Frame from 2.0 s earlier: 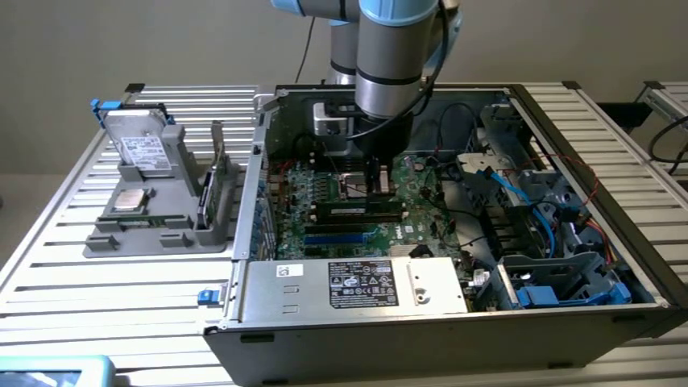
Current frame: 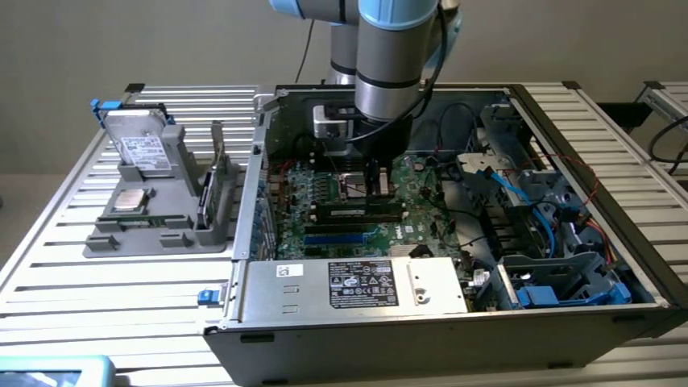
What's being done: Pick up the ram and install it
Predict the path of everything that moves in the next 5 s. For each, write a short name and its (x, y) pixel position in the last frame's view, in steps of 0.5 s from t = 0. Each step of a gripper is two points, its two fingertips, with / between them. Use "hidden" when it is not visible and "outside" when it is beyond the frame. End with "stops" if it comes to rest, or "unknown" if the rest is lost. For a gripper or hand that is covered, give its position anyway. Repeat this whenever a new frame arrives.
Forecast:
gripper: (372, 208)/(372, 211) (372, 206)/(373, 212) (374, 205)/(375, 210) (379, 203)/(380, 208) (384, 200)/(386, 206) (390, 198)/(391, 204) stops

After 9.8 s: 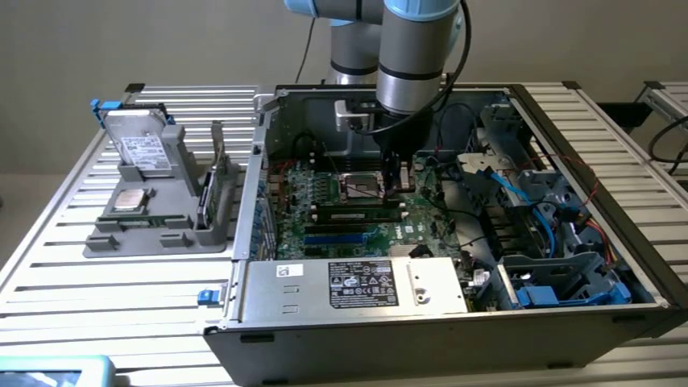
gripper: (389, 207)/(389, 207) (389, 207)/(389, 207) (389, 207)/(389, 207) (389, 207)/(389, 207) (385, 204)/(385, 204) (379, 203)/(379, 204) (368, 203)/(368, 203) (357, 203)/(357, 203) (350, 204)/(350, 204) stops

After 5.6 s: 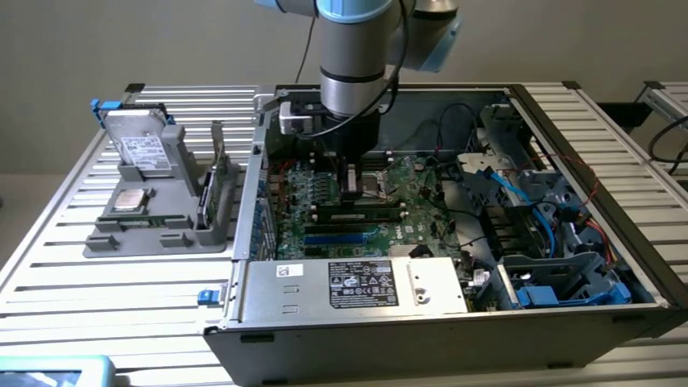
gripper: (347, 208)/(347, 208) (347, 208)/(347, 209) (347, 208)/(347, 209) (350, 204)/(350, 204) (354, 201)/(354, 201) (361, 200)/(361, 200) (367, 200)/(367, 200) stops

